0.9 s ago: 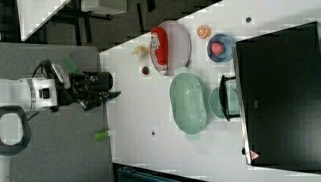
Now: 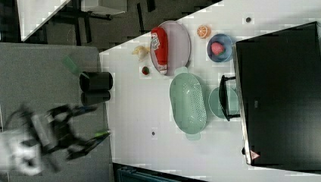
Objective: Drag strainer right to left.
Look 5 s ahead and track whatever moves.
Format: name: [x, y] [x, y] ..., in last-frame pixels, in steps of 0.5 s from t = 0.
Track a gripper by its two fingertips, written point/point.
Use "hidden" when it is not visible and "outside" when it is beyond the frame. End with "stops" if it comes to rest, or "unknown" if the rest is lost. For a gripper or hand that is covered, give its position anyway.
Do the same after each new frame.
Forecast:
green oval strainer: [188, 103] [188, 103] [188, 104] [187, 106] [184, 108] [172, 108] [160, 107] [149, 109] [144, 110] [138, 111] [133, 112]
robot gripper: [97, 108]/[110, 133] [151, 107]/[158, 129] [185, 106]/[187, 126] [186, 105]/[188, 124] [185, 104]/[187, 123] [173, 102]/[176, 120] [161, 100]/[164, 117] [152, 101]/[154, 118] [143, 103]/[143, 119] [136, 105]/[136, 120] [128, 106]/[129, 120]

